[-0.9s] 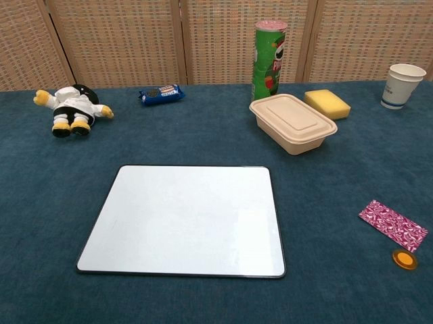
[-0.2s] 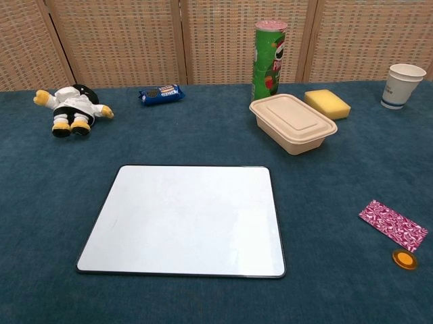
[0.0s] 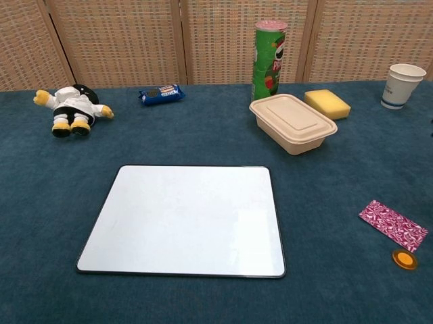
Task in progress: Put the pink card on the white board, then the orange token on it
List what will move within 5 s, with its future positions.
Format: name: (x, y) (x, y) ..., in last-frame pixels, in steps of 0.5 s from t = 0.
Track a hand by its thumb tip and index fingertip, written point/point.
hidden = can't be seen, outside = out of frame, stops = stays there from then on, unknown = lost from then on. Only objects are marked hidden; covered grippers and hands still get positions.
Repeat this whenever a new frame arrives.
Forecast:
pink patterned card: (394, 225) (394, 225) (394, 225) (394, 225) (395, 227) (393, 227) (375, 214) (327, 200) (243, 224) (198, 210) (191, 205)
robot hand: outside (432, 238)/(367, 187) (432, 240)/(351, 187) (431, 244)/(356, 195) (427, 247)/(362, 203) (420, 244)/(365, 206) (400, 232)/(349, 193) (349, 218)/(304, 177) (265, 242)/(223, 200) (238, 224)/(184, 163) (302, 214)/(243, 167)

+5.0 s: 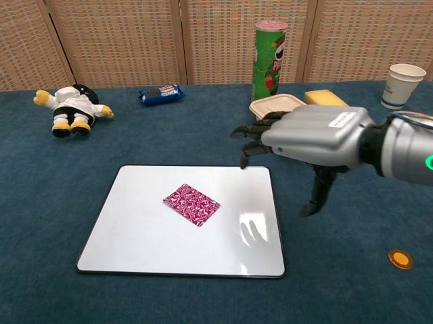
round orange token: (401, 259) (401, 259) (401, 259) (401, 259) (401, 259) (401, 259) (398, 260) (362, 229) (275, 189) (206, 193) (195, 190)
robot hand: (302, 214)/(243, 167) (379, 252)/(334, 222) (424, 268)/(385, 240) (422, 269)/(385, 242) (415, 270)/(380, 245) (411, 271)/(387, 252) (407, 271)/(386, 253) (370, 241)/(350, 222) (280, 201)/(265, 182) (210, 203)/(198, 186) (199, 200)/(189, 183)

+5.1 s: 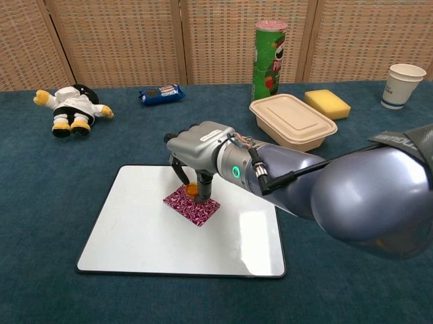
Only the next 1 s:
robot hand: (197, 200)/(187, 183) (204, 199)/(180, 171) (239, 147)/(209, 113)

